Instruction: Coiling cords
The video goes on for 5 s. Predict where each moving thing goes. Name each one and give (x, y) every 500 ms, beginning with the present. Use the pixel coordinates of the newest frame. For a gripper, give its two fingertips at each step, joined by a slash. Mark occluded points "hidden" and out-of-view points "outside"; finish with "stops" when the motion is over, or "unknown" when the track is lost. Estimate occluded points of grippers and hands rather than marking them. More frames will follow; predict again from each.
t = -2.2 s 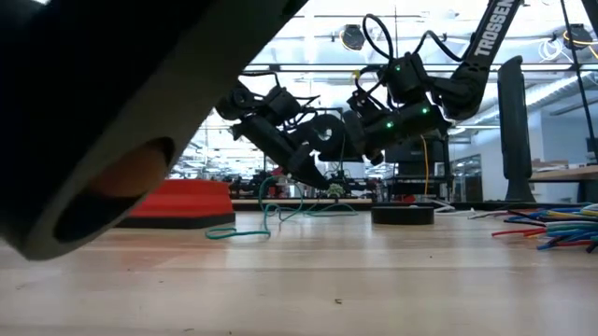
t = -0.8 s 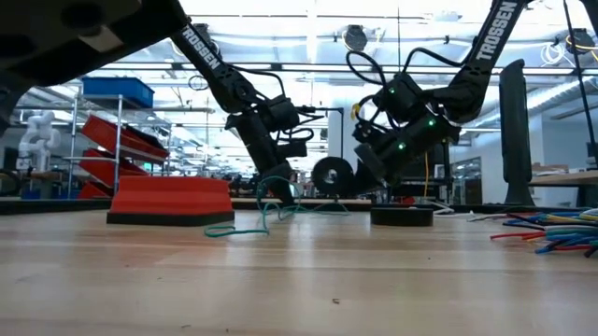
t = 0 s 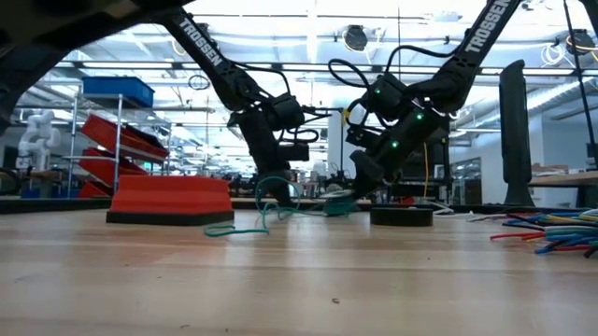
robot's left gripper: (289, 208)/(289, 208) (290, 203)/(290, 208) (288, 199)/(286, 209) (294, 164)/(294, 169) (322, 158)/(321, 160) (358, 128)/(358, 124) (346, 138)/(348, 136) (324, 78)/(327, 62) (331, 91)/(338, 80) (334, 95)/(340, 87) (324, 132)/(326, 130)
robot's right gripper: (347, 202)/(347, 202) (357, 210)/(357, 210) (365, 212)/(366, 211) (378, 212)/(380, 207) (386, 165)/(386, 164) (396, 143)/(397, 145) (388, 89)/(388, 97) (393, 42)/(391, 55) (387, 61)/(387, 74) (384, 89)/(385, 100) (385, 82)/(385, 94)

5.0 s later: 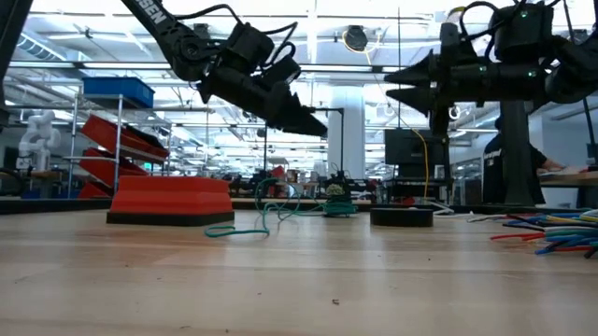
black cord spool: (339, 208) (339, 208) (339, 208) (340, 208) (340, 208) (342, 207) (346, 209) (348, 208) (349, 203) (350, 177) (362, 129)
green cord: (282, 210) (282, 210) (282, 210) (282, 210) (282, 210) (283, 210) (285, 211) (286, 210) (286, 209) (289, 206) (296, 195)
robot's left gripper: (324, 132)/(326, 130) (322, 142)/(321, 145) (329, 163)/(327, 170) (334, 170)/(329, 182) (337, 184)/(332, 197) (344, 203)/(339, 216) (348, 197)/(343, 207) (346, 198)/(344, 204) (351, 192)/(351, 192) (348, 173)/(348, 173) (358, 121)/(358, 121)
robot's right gripper: (385, 82)/(385, 94) (386, 76)/(387, 88) (375, 94)/(377, 100) (367, 143)/(367, 141) (361, 151)/(361, 149) (361, 151)/(361, 149) (364, 157)/(364, 154) (364, 157)/(364, 155) (375, 172)/(375, 169) (386, 169)/(388, 167) (382, 134)/(385, 136)

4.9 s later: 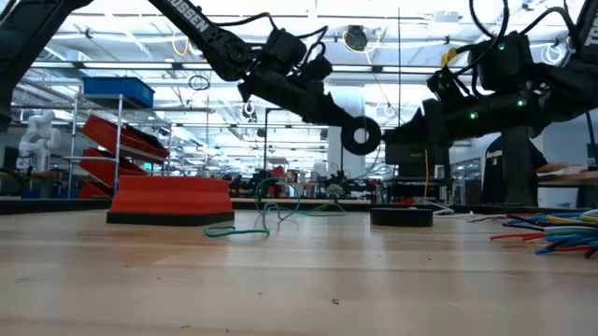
black cord spool: (361, 135) (368, 105) (373, 58) (369, 28) (369, 23) (372, 23) (375, 25) (378, 26) (375, 47) (370, 72) (364, 94)
green cord: (295, 197) (299, 189) (303, 180) (306, 175) (306, 173) (306, 173) (307, 173) (307, 174) (305, 176) stops
robot's left gripper: (356, 125)/(356, 125) (361, 96)/(361, 96) (364, 52)/(364, 52) (359, 25)/(359, 25) (359, 22)/(359, 22) (362, 12)/(362, 12) (359, 8)/(359, 8) (360, 16)/(360, 16) (370, 41)/(370, 41) (365, 62)/(365, 62) (357, 84)/(357, 84)
robot's right gripper: (383, 141)/(386, 142) (381, 128)/(385, 131) (377, 94)/(381, 98) (374, 83)/(377, 86) (376, 75)/(378, 78) (367, 73)/(369, 75) (365, 73)/(365, 73) (366, 87)/(366, 87) (343, 87)/(343, 87) (343, 88)/(343, 88) (354, 76)/(354, 76)

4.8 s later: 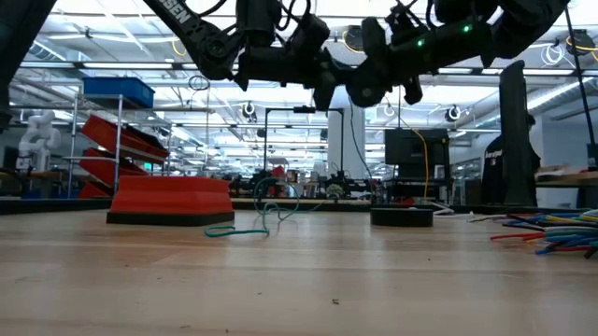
black cord spool: (365, 87) (361, 93) (355, 55) (350, 31) (355, 44) (359, 57) (362, 70) (362, 80) (360, 82) (361, 82) (362, 76)
robot's left gripper: (361, 73)/(361, 73) (357, 83)/(357, 83) (347, 50)/(347, 50) (337, 21)/(337, 21) (337, 32)/(337, 32) (348, 47)/(348, 47) (351, 63)/(351, 63) (348, 73)/(348, 73) (351, 76)/(351, 76) (355, 90)/(355, 90) (354, 81)/(354, 81)
robot's right gripper: (345, 82)/(345, 82) (383, 86)/(383, 86) (389, 91)/(389, 91) (363, 101)/(363, 101) (327, 99)/(327, 99) (323, 105)/(323, 105) (332, 118)/(332, 118) (329, 116)/(329, 116) (328, 116)/(328, 116) (329, 110)/(329, 110) (324, 92)/(324, 92)

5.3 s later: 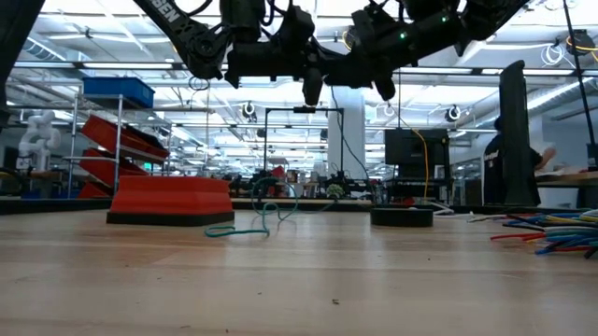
black cord spool: (363, 71) (361, 81) (358, 85) (354, 87) (353, 85) (351, 80) (346, 59) (341, 39) (324, 22) (323, 17) (323, 17)
green cord: (301, 177) (302, 176) (303, 175) (306, 176) (309, 176) (311, 176) (308, 174) (300, 170) (294, 165) stops
robot's left gripper: (353, 77)/(353, 77) (349, 73)/(349, 73) (347, 81)/(347, 81) (341, 88)/(341, 88) (342, 89)/(342, 89) (339, 74)/(339, 74) (336, 56)/(336, 56) (328, 41)/(328, 41) (312, 20)/(312, 20) stops
robot's right gripper: (324, 77)/(324, 77) (325, 54)/(325, 54) (333, 53)/(333, 53) (349, 59)/(349, 59) (373, 68)/(373, 68) (383, 79)/(383, 79) (385, 84)/(386, 84) (374, 105)/(376, 104) (369, 109)/(371, 109) (358, 71)/(360, 71) (355, 59)/(357, 61)

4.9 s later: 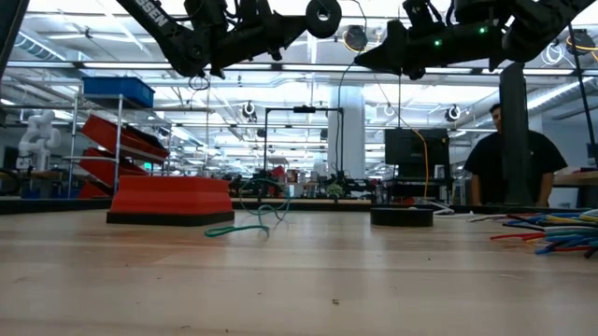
black cord spool: (323, 17) (323, 17) (324, 16) (324, 15) (324, 14) (324, 16) (323, 19) (323, 23) (316, 28) stops
robot's left gripper: (312, 19)/(312, 19) (313, 19)/(313, 19) (314, 18)/(314, 18) (313, 17)/(313, 17) (312, 15)/(312, 15) (318, 12)/(318, 12) (320, 10)/(320, 10) (318, 12)/(318, 12) (305, 28)/(305, 28) (298, 31)/(298, 31) (308, 32)/(308, 32)
robot's right gripper: (356, 62)/(358, 63) (354, 60)/(359, 62) (347, 67)/(349, 68) (348, 70)/(351, 71) (352, 72)/(352, 72) (336, 84)/(336, 84) (310, 89)/(310, 89) (304, 95)/(309, 96) (309, 122)/(316, 121) (350, 27)/(355, 28) (350, 7)/(353, 12)

